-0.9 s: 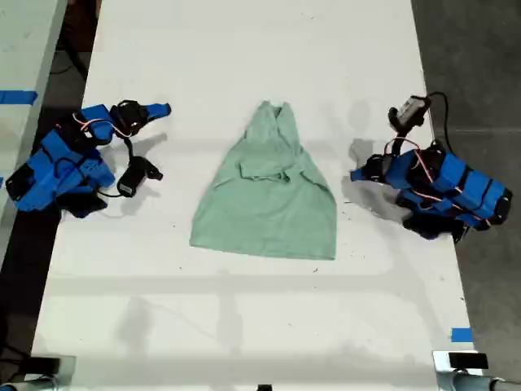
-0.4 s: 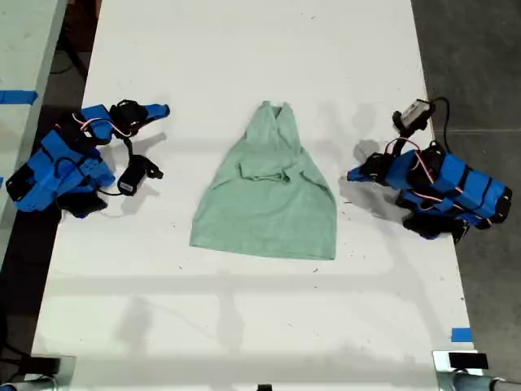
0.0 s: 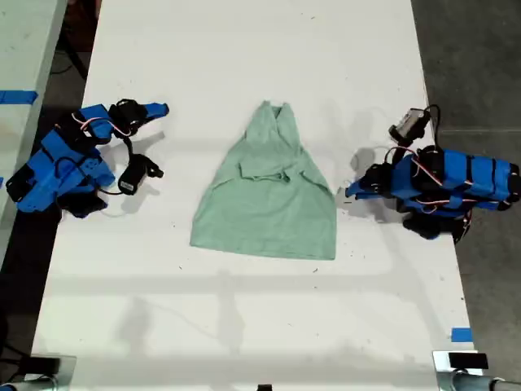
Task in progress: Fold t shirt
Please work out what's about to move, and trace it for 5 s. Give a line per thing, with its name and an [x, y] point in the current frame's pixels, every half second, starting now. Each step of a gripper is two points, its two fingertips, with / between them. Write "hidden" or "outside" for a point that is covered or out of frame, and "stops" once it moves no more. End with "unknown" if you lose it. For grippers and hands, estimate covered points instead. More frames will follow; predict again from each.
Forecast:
robot's right gripper: [356, 197]/[352, 194] [340, 215]/[326, 208] [340, 202]/[339, 202] [301, 185]/[299, 184] [282, 191]/[258, 194] [336, 176]/[335, 176] [346, 181]/[345, 181] stops

